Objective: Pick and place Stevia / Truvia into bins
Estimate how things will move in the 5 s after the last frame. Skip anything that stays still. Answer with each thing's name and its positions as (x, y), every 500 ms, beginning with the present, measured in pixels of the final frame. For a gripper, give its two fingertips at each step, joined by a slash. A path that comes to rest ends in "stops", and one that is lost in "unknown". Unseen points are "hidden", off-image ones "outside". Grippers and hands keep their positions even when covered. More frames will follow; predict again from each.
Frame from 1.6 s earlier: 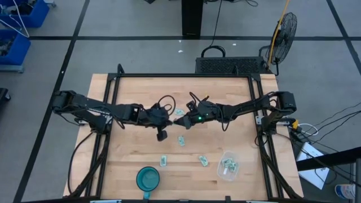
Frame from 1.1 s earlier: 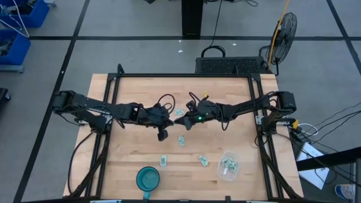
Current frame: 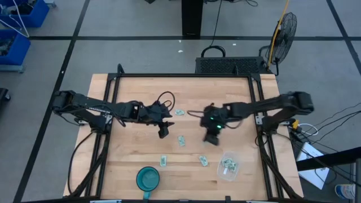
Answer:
green sweetener packet: (206, 141) (213, 152) (220, 162) (225, 169) stops
robot's left gripper: (172, 117)/(174, 123) (172, 112)/(174, 117) (172, 111)/(174, 116) (172, 113)/(174, 118) (171, 111)/(175, 113) (174, 107)/(178, 109) (174, 110)/(177, 113) (177, 113)/(177, 113) (182, 108)/(182, 108) (183, 107)/(183, 107) (182, 103)/(182, 103)
robot's right gripper: (203, 141)/(203, 140) (229, 168)/(229, 168) (226, 171)/(226, 167) (214, 152)/(214, 148) (196, 120)/(198, 117) (195, 118)/(197, 115) (195, 116)/(197, 113) (195, 116)/(197, 113) (189, 118)/(191, 117) (185, 118)/(187, 117) (180, 115)/(182, 114)

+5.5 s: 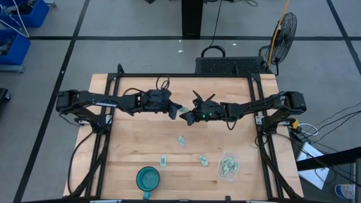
green sweetener packet: (183, 110) (177, 107) (175, 112) (181, 120) (186, 129) (190, 135) (190, 136) (188, 135) (192, 136) (216, 153) (226, 168)
robot's left gripper: (182, 106)/(182, 106) (176, 105)/(176, 105) (175, 108)/(175, 108) (176, 108)/(176, 108) (175, 107)/(177, 109) (175, 107)/(177, 109) (175, 105)/(177, 107) (175, 105)/(176, 106) (174, 105)/(176, 107) (174, 105)/(176, 107) (173, 101)/(175, 103)
robot's right gripper: (180, 115)/(182, 114) (179, 114)/(180, 113) (177, 111)/(178, 110) (177, 112)/(178, 111) (177, 113)/(177, 113) (192, 128)/(193, 125) (191, 138)/(192, 132) (191, 137)/(192, 133) (192, 135)/(192, 135) (224, 154)/(223, 154) (226, 167)/(225, 163)

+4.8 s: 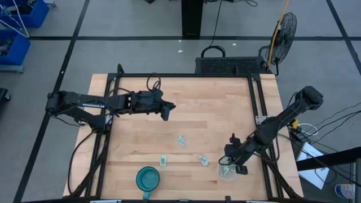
green sweetener packet: (203, 161) (203, 161) (203, 161) (203, 161) (204, 161) (206, 161) (209, 162) (220, 168) (227, 172) stops
robot's left gripper: (174, 104)/(176, 106) (174, 103)/(176, 104) (174, 105)/(176, 107) (174, 105)/(176, 107) (174, 105)/(176, 107) (173, 105)/(175, 108) (172, 105)/(174, 107) (172, 102)/(174, 105) (171, 101)/(173, 103) (165, 121)/(167, 123) (158, 145)/(159, 148)
robot's right gripper: (229, 164)/(228, 162) (219, 155)/(218, 151) (204, 153)/(203, 148) (202, 159)/(200, 155) (204, 160)/(202, 156) (204, 159)/(203, 157) (208, 159)/(208, 159) (230, 168)/(230, 168) (223, 164)/(222, 161) (199, 130)/(199, 126) (190, 122)/(191, 119)

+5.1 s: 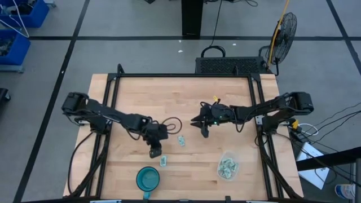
green sweetener packet: (163, 161) (163, 161) (163, 161) (163, 157) (165, 143) (172, 131) (174, 131) (175, 134) (177, 137) (195, 145) (225, 159)
robot's left gripper: (160, 147)/(161, 151) (165, 152)/(164, 159) (162, 153)/(162, 157) (161, 154)/(161, 155) (168, 137)/(168, 139) (173, 125)/(173, 127) (173, 123)/(173, 125) (173, 124)/(173, 127) (172, 117)/(174, 123) (173, 114)/(176, 119) (175, 113)/(177, 118)
robot's right gripper: (190, 123)/(191, 120) (191, 125)/(191, 122) (191, 126)/(192, 123) (191, 126)/(192, 123) (189, 127)/(190, 125) (171, 129)/(173, 127) (171, 130)/(172, 128) (172, 130)/(173, 129) (175, 135)/(176, 135) (196, 143)/(196, 143) (225, 155)/(225, 155)

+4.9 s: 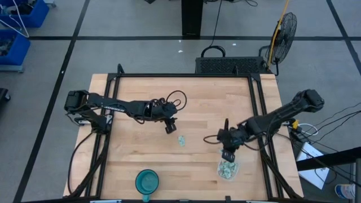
green sweetener packet: (181, 141) (181, 141) (181, 141) (181, 141) (181, 138) (182, 132) (183, 126) (183, 123) (183, 123) (183, 124) (186, 127)
robot's left gripper: (175, 113)/(177, 118) (176, 113)/(178, 118) (176, 118)/(179, 123) (178, 133)/(179, 138) (178, 136)/(179, 140) (178, 138)/(178, 138) (182, 123)/(182, 124) (181, 120)/(181, 121) (183, 119)/(184, 120) stops
robot's right gripper: (223, 151)/(223, 151) (228, 159)/(228, 159) (226, 158)/(227, 155) (205, 142)/(205, 138) (202, 133)/(203, 130) (200, 126)/(202, 123) (191, 121)/(192, 120) (183, 123)/(184, 121) (182, 123)/(183, 122) (183, 124)/(183, 124) (185, 126)/(185, 126)

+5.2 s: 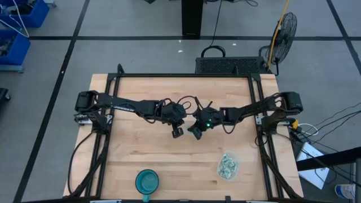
green sweetener packet: (189, 131) (220, 150) (232, 159) (230, 161) (228, 164) stops
robot's left gripper: (183, 121)/(184, 122) (184, 121)/(184, 122) (184, 121)/(185, 122) (164, 113)/(164, 114) (138, 107)/(139, 108) (117, 99)/(117, 100) (119, 103)/(119, 104) (134, 110)/(134, 111) (141, 115)/(141, 116) stops
robot's right gripper: (187, 129)/(187, 129) (220, 149)/(220, 149) (234, 158)/(234, 155) (239, 155)/(239, 153) (239, 152)/(238, 149) (249, 128)/(247, 125) (241, 124)/(239, 121) (236, 127)/(234, 123) stops

